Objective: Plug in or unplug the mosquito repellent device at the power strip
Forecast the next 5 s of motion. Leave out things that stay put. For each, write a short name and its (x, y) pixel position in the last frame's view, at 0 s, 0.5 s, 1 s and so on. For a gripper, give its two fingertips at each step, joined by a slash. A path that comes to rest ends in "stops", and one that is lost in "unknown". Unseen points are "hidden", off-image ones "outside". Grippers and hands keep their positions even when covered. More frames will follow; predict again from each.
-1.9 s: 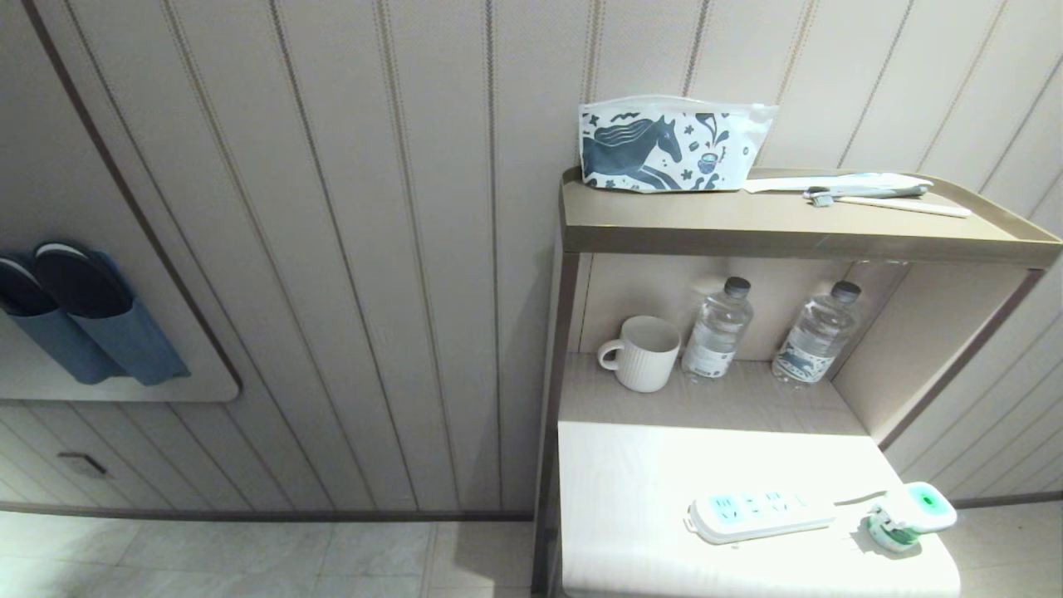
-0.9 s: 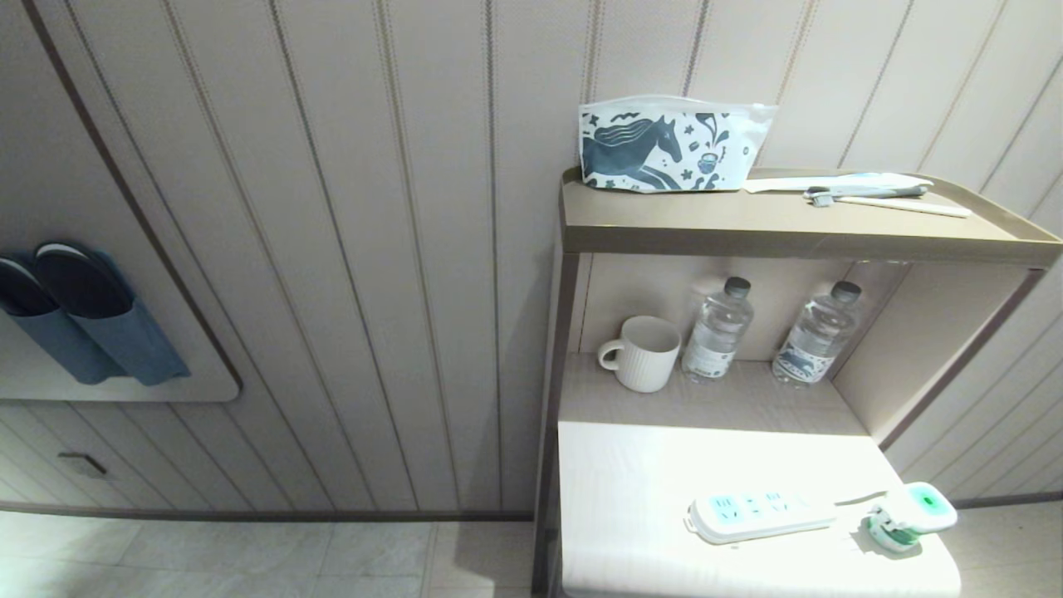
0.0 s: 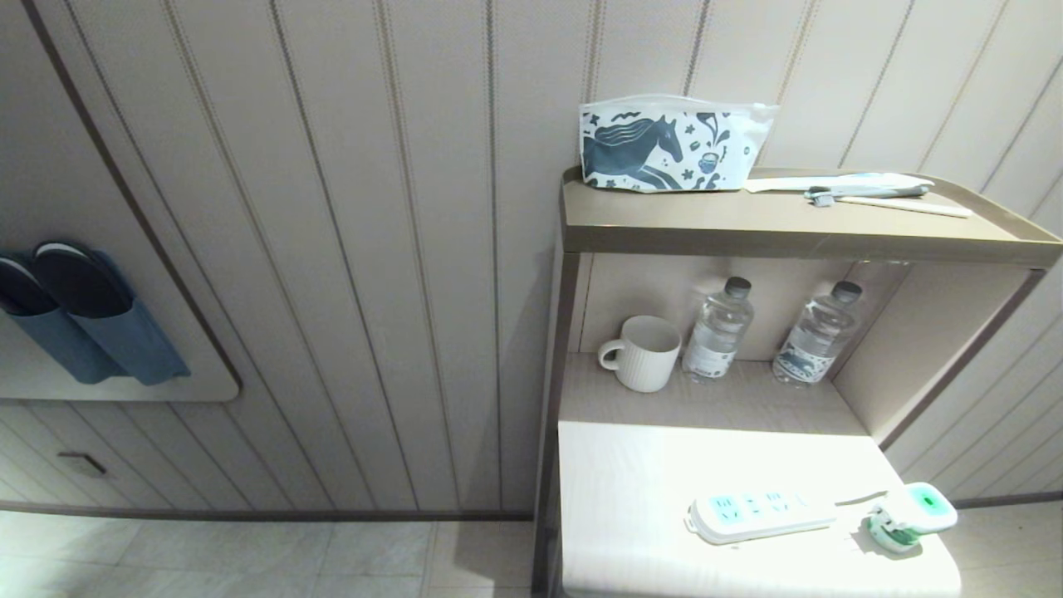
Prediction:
robot's right gripper: outside outside outside outside (959, 585)/(963, 586) (942, 577)/(945, 577) (917, 564)/(920, 565) (911, 557)/(914, 557) (906, 548)/(908, 548) (895, 540)/(898, 540) (892, 528)/(894, 528)

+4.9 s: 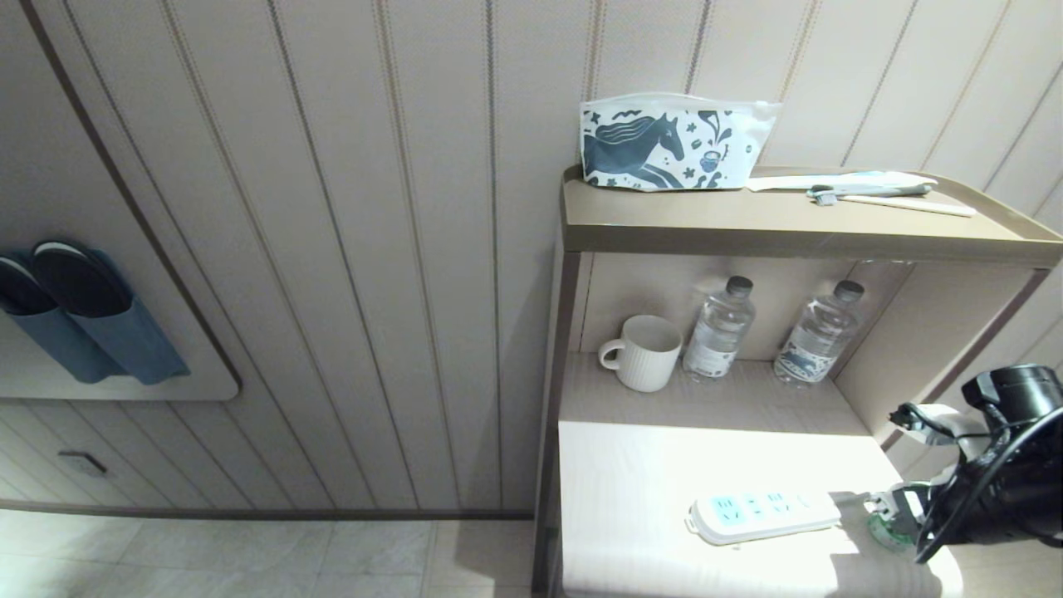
robot's right gripper: (892, 530)/(895, 530) (879, 527)/(882, 527) (871, 515)/(874, 515) (866, 506)/(868, 506) (856, 498)/(859, 498) (854, 491)/(856, 491) (853, 487)/(855, 487) (853, 480)/(855, 480) (851, 473)/(854, 473) stops

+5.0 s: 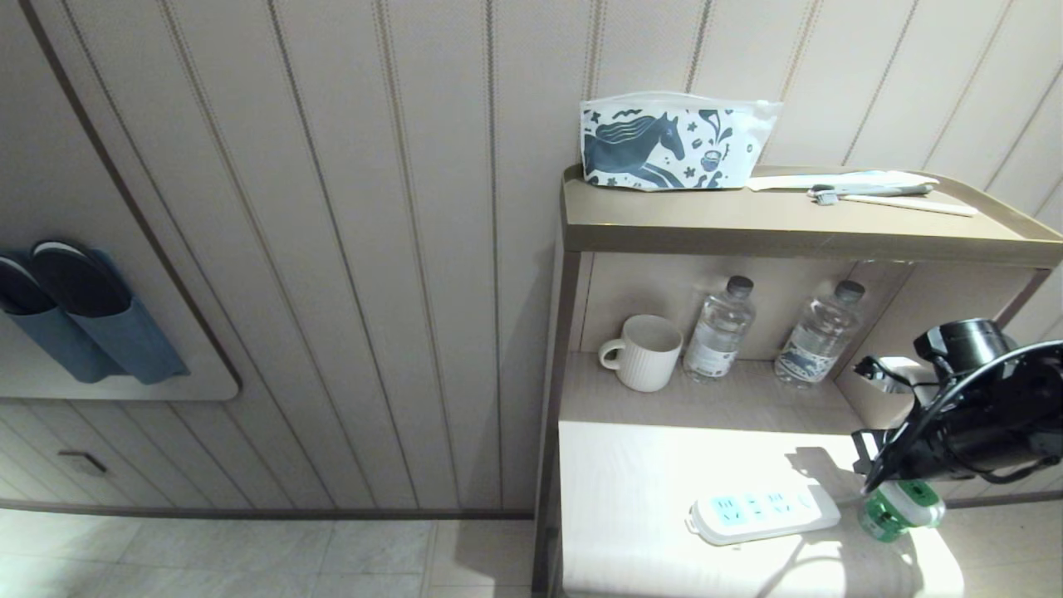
robot's right gripper: (852, 469)/(855, 469) (855, 467)/(858, 467) (861, 467)/(863, 467) (850, 457)/(853, 457) (862, 476)/(864, 476) (927, 506)/(930, 506) outside outside outside outside outside

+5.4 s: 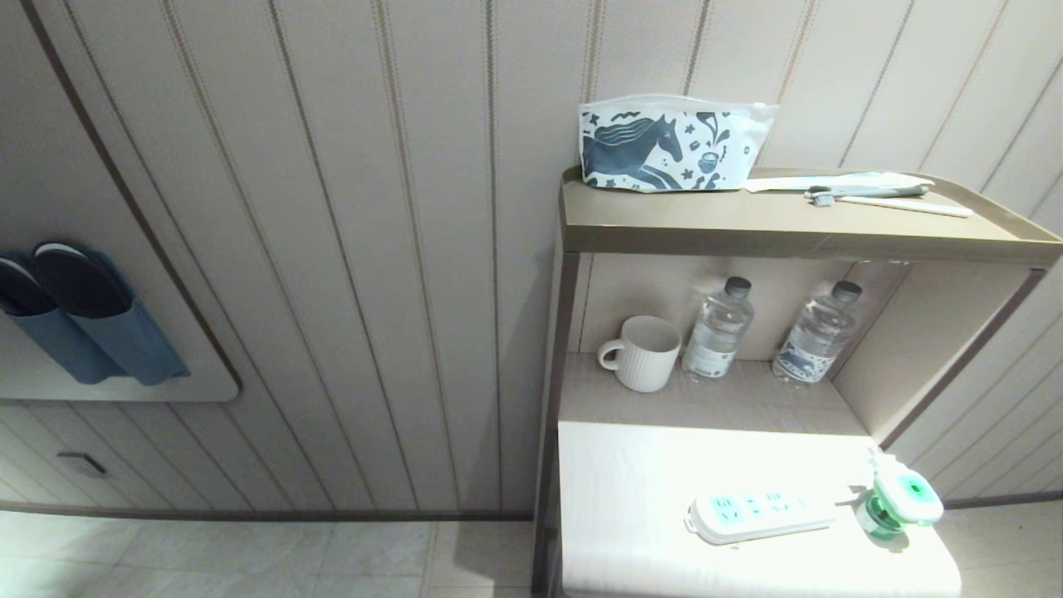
green and white mosquito repellent device: (899, 497) (899, 497) (899, 497) (899, 497) (899, 497) (901, 495) (938, 462) (986, 420) (1013, 392) stops

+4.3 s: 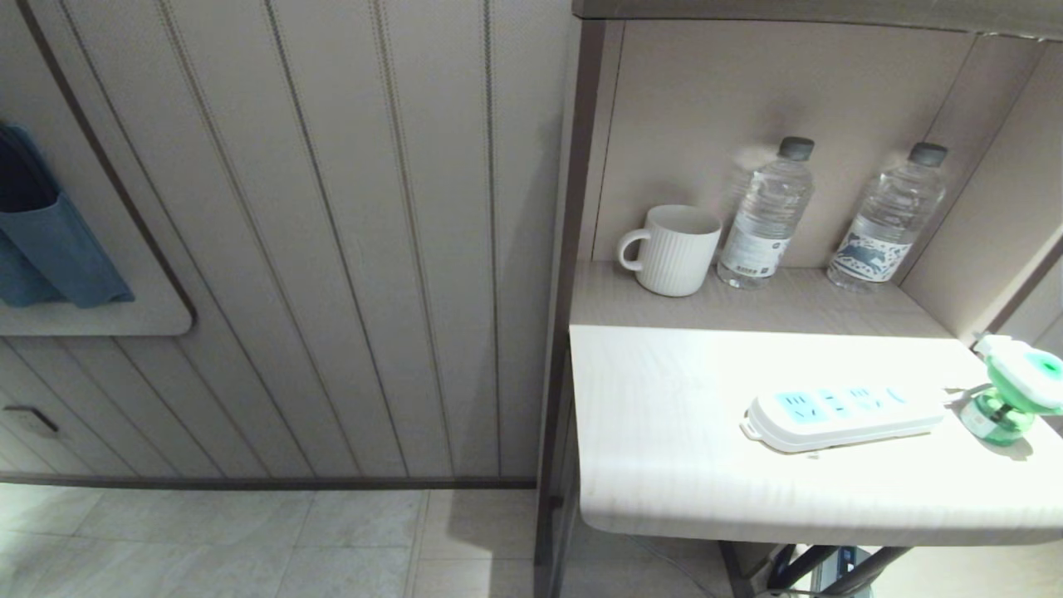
robot's right gripper: outside outside outside outside outside outside outside outside (1032, 404)/outside (1008, 373)/outside (995, 347)/outside

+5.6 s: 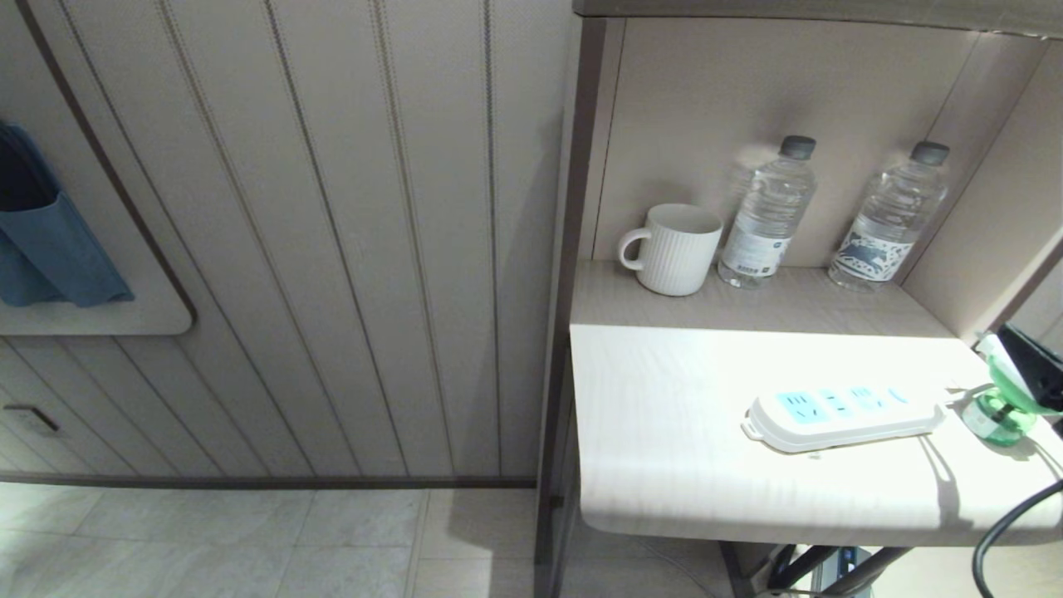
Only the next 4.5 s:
robot's right gripper: (997, 331)/outside (983, 341)/outside (970, 346)/outside (955, 363)/outside (952, 368)/outside (957, 356)/outside (945, 364)/(1057, 372) stops

